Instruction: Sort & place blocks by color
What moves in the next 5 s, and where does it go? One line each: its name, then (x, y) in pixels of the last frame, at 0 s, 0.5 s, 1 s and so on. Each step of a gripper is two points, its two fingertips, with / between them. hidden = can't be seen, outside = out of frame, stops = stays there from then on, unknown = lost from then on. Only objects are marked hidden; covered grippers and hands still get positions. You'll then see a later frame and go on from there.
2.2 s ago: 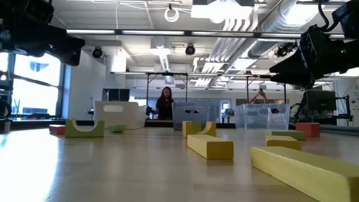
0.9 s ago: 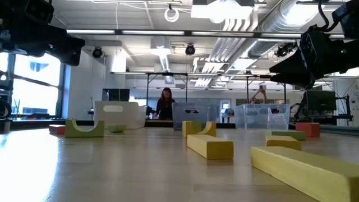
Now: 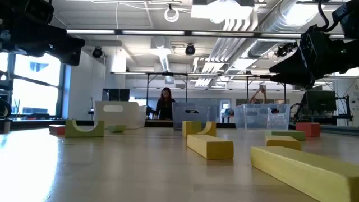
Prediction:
robot's left gripper: (85, 43)/(71, 37) (85, 44)/(71, 37) (86, 44)/(72, 37) (86, 44)/(72, 36) (88, 45)/(75, 37) (93, 28)/(82, 20) (107, 28)/(100, 23) (108, 62)/(102, 56) (99, 84)/(96, 78) (94, 105)/(91, 103) (95, 116)/(92, 116)

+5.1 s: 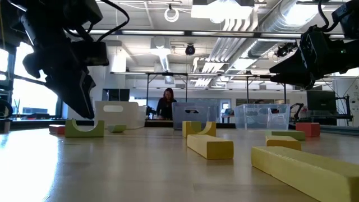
green arch block: (85, 128) (85, 128) (86, 128) (96, 121) (116, 100) (129, 79) (123, 75) (120, 91) (120, 101) hidden hidden
robot's left gripper: (96, 118)/(93, 118) (94, 132)/(90, 133) (94, 136)/(92, 137) (107, 127)/(104, 127) (126, 106)/(124, 108) (131, 76)/(131, 78) (121, 75)/(122, 76) (116, 92)/(118, 93) (117, 101)/(120, 102) (118, 102)/(122, 102) (122, 97)/(126, 98)

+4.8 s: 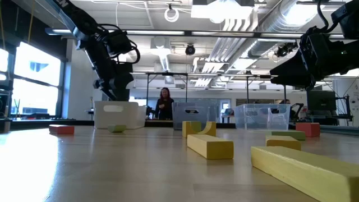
robot's left gripper: (118, 101)/(124, 102) (132, 76)/(136, 75) (125, 61)/(127, 57) (118, 61)/(119, 57) (122, 58)/(122, 57) (141, 39)/(140, 40) (141, 40)/(141, 40) (141, 40)/(141, 40) (141, 40)/(141, 40) (139, 43)/(139, 43) (139, 42)/(139, 43)
robot's right gripper: (270, 74)/(271, 82) (270, 74)/(271, 82) (270, 74)/(271, 82) (270, 74)/(271, 82) (267, 57)/(268, 67) (266, 39)/(268, 48) (263, 35)/(267, 46) (264, 33)/(273, 44) (278, 63)/(297, 72) (285, 83)/(308, 87) (283, 99)/(306, 101)

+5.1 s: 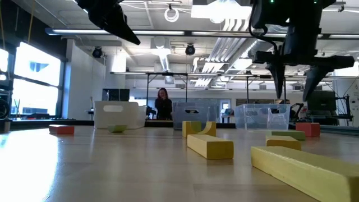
red rectangular block: (308, 130) (308, 130) (308, 130) (308, 130) (308, 130) (305, 129) (296, 127) (283, 122) (264, 109) (236, 86) (253, 89)
robot's left gripper: (139, 42)/(139, 43) (139, 43)/(139, 42) (139, 44)/(139, 44) (138, 44)/(139, 44) (138, 45)/(139, 45) (138, 45)/(138, 45) (138, 44)/(139, 45) (135, 52)/(135, 52) (128, 57)/(129, 57) (123, 61)/(126, 60) (123, 62)/(125, 59)
robot's right gripper: (279, 99)/(302, 102) (283, 100)/(307, 102) (295, 104)/(320, 103) (295, 119)/(320, 116) (295, 126)/(319, 123) (294, 136)/(318, 132) (302, 135)/(313, 133) (301, 135)/(311, 132) (252, 110)/(259, 108) (237, 91)/(242, 90) (255, 94)/(260, 91)

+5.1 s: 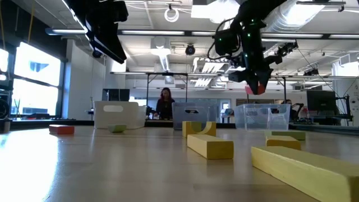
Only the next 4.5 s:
red rectangular block: (255, 90) (257, 106) (257, 113) (258, 119) (259, 125) stops
robot's right gripper: (256, 94)/(261, 92) (259, 111)/(264, 108) (259, 116)/(264, 114) (257, 118)/(265, 116) (264, 112)/(271, 109) (255, 88)/(263, 88) (246, 74)/(250, 77) (255, 57)/(246, 62) (258, 42)/(242, 49) (281, 67)/(254, 69)

